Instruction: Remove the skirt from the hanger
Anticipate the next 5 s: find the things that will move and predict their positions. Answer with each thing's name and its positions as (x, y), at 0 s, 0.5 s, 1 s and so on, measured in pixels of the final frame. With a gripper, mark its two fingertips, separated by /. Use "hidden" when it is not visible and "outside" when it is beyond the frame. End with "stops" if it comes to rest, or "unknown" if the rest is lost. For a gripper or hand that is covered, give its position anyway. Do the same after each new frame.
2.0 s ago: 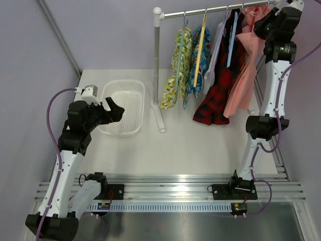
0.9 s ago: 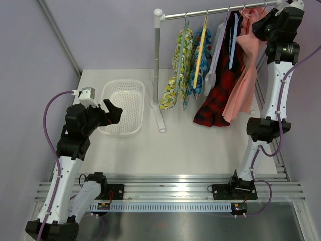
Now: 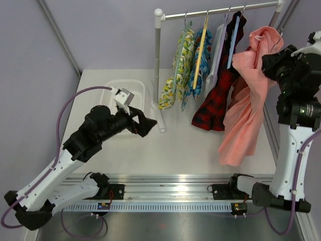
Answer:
pink pleated skirt: (249, 95) (247, 111) (248, 115) (246, 116) (244, 117) (237, 138) (244, 133) (238, 131) (238, 116) (261, 78) (252, 118)
pink hanger with metal hook: (262, 57) (261, 74) (263, 78) (260, 81) (257, 83) (253, 104) (257, 102) (256, 100) (257, 83) (273, 60) (267, 86)
robot's left gripper: (142, 112)/(157, 121) (212, 128)/(225, 149) (236, 135)/(247, 157) (245, 146)/(254, 166) (249, 162)/(249, 162) (236, 199)/(236, 200) (231, 195)/(231, 196) (224, 190)/(225, 190) (211, 185)/(211, 185) (196, 177)/(211, 204) (207, 100)/(224, 121)
robot's right gripper: (265, 57)/(268, 58) (263, 76)/(265, 77) (264, 80)/(267, 82) (261, 81)/(264, 83) (259, 82)/(262, 84) (253, 98)/(255, 100) (259, 95)/(262, 97) (258, 88)/(261, 90) (257, 76)/(260, 78) (274, 48)/(277, 50) (264, 72)/(266, 74)

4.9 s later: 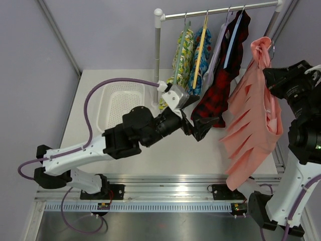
pink pleated skirt: (253, 118) (247, 121) (247, 122) (247, 121) (246, 121) (243, 121) (238, 125) (243, 116) (250, 96) (247, 108) (244, 120)
pink hanger with metal hook: (268, 84) (260, 94) (258, 95) (256, 95) (255, 95) (253, 97) (250, 101) (256, 93) (265, 81) (260, 93) (255, 106)
robot's left gripper: (200, 99)/(219, 118) (229, 109)/(240, 131) (247, 113)/(259, 133) (247, 115)/(257, 122) (246, 111)/(258, 119) (251, 120)/(251, 120) (248, 123)/(248, 123) (280, 130)/(280, 131) (220, 136)/(239, 151) (232, 134)/(249, 152) (205, 112)/(222, 128)
robot's right gripper: (266, 69)/(269, 70) (256, 80)/(258, 81) (256, 79)/(258, 80) (254, 81)/(256, 83) (252, 82)/(255, 83) (251, 84)/(253, 85) (247, 89)/(249, 90) (249, 92)/(250, 93) (263, 69)/(265, 70) (261, 67)/(263, 68) (257, 75)/(259, 76)

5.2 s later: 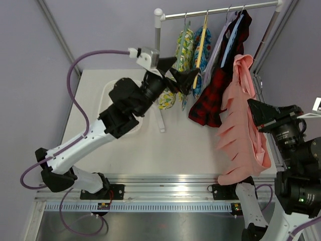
pink pleated skirt: (242, 126) (233, 138) (233, 138) (230, 135) (221, 123) (222, 124) (230, 125) (229, 133) (197, 125) (203, 105) (212, 114)
pink hanger with metal hook: (253, 111) (245, 122) (244, 123) (242, 123) (235, 125) (231, 123) (230, 122) (222, 132) (219, 131) (222, 115) (224, 102)
red and black plaid garment: (222, 73) (221, 71) (221, 71) (221, 71) (221, 71) (221, 71) (222, 73) (222, 73) (224, 72) (224, 70) (226, 68)
robot's left gripper: (178, 59)/(199, 69) (216, 74)/(229, 87) (219, 77)/(229, 87) (219, 75)/(219, 75) (223, 60)/(223, 60) (230, 66)/(230, 66) (249, 62)/(249, 63) (242, 82)/(243, 83) (188, 93)/(189, 93) (225, 61)/(225, 61) (195, 39)/(195, 39)
robot's right gripper: (251, 98)/(253, 98) (242, 109)/(243, 109) (239, 110)/(241, 110) (239, 111)/(240, 112) (233, 118)/(234, 118) (226, 119)/(226, 120) (226, 115)/(225, 116) (219, 128)/(218, 129) (218, 134)/(218, 133) (219, 112)/(219, 113) (217, 104)/(217, 104)

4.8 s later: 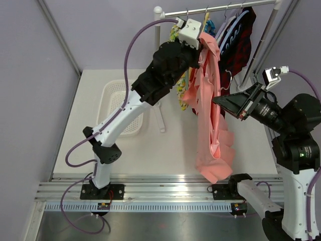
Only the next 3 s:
pink pleated skirt: (211, 110) (216, 120) (132, 106) (130, 96) (140, 113) (130, 124) (139, 130)
pink hanger with metal hook: (217, 103) (238, 101) (136, 92) (148, 84) (159, 97) (151, 105) (160, 113)
lemon-print garment on green hanger: (181, 66) (175, 69) (184, 42) (179, 72) (177, 59) stops
blue floral garment on yellow hanger: (202, 59) (200, 62) (195, 55) (199, 68) (195, 59) (197, 61) (197, 58)
red and black plaid garment: (227, 66) (225, 71) (224, 73) stops
robot's left gripper: (198, 43)/(199, 43) (185, 38)/(185, 38) (115, 73)/(115, 73) (128, 60)/(128, 60) (138, 74)/(139, 74) (129, 84)/(129, 84) (138, 94)/(138, 94)
robot's right gripper: (215, 100)/(215, 101) (242, 104)/(242, 104) outside (215, 135)/(225, 126) (170, 106)/(179, 101) (157, 92)/(167, 85) (155, 91)/(161, 85)

